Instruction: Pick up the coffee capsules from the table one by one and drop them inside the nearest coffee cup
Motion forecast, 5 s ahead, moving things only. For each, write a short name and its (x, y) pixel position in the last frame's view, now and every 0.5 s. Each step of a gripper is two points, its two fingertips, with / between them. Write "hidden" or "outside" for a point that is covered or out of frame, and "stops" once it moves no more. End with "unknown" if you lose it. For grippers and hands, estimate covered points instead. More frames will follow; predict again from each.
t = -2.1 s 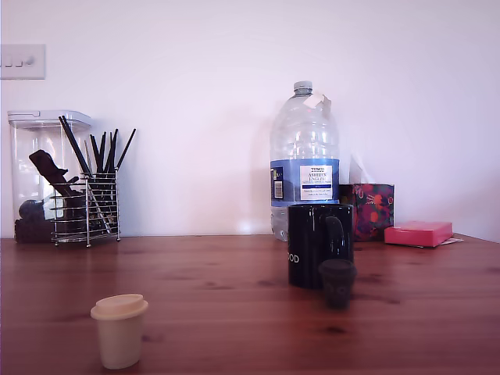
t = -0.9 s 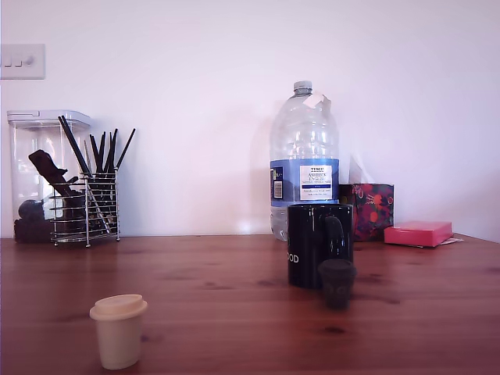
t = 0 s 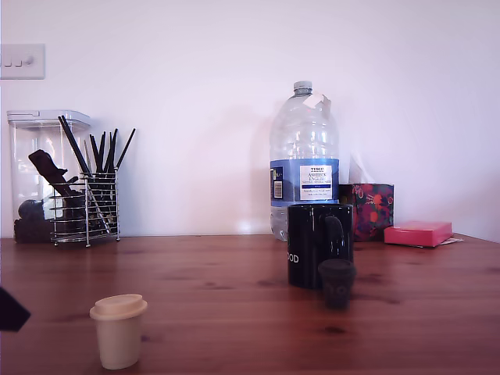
beige coffee capsule: (120, 330) (120, 330) (120, 330) (120, 330) (120, 330) (120, 330) (124, 323) (149, 276) (238, 115) (272, 101) (304, 141)
gripper: (6, 331)/(6, 331) (26, 305)/(57, 306) (67, 291)/(112, 307) (99, 290)/(144, 307) (113, 315)/(161, 336) (116, 343)/(148, 360) (124, 347)/(139, 355) (162, 287)/(177, 292) (240, 109)/(255, 105) (275, 122)/(290, 119) (307, 159)/(321, 156)

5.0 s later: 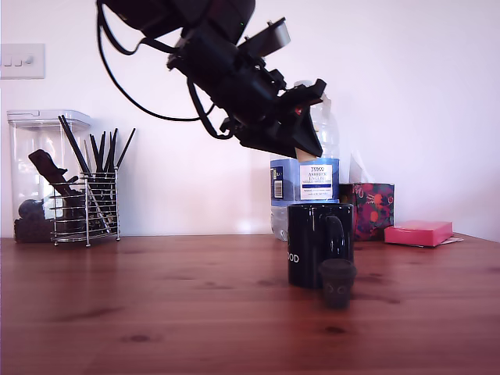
gripper: (307, 159)/(321, 156) (308, 180)/(322, 177) (305, 185)/(326, 181) (303, 185)/(332, 180) (344, 150)/(346, 149) (324, 149)/(325, 149) (261, 203)/(262, 203) (262, 207)/(269, 205) (265, 237)/(309, 233) (303, 255)/(353, 253) (313, 262)/(364, 258)

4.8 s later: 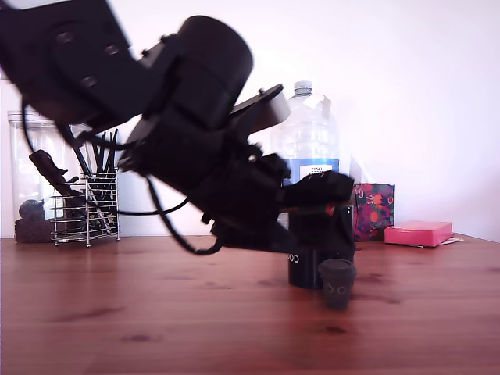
black coffee capsule: (337, 284) (337, 284) (337, 284) (340, 285) (345, 289) (350, 293) (398, 233) (339, 126) (314, 101) (326, 159) hidden
gripper: (315, 241)/(365, 236) (313, 271)/(365, 267) (317, 291)/(369, 289) (325, 286)/(363, 284) (331, 284)/(359, 282) (349, 293)/(378, 290) (409, 238)/(443, 226) (345, 130)/(369, 120) (315, 103)/(336, 93) (326, 162)/(346, 155) (323, 197)/(343, 192)

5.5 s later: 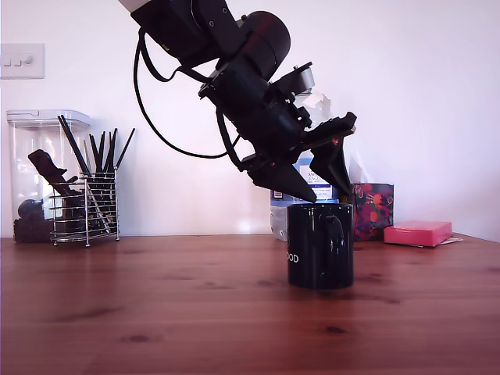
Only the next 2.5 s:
gripper: (315, 201)/(350, 193) (313, 154)/(322, 151) (302, 85)/(303, 85) (246, 106)/(246, 106) (120, 123)/(120, 123) (2, 129)/(3, 129)

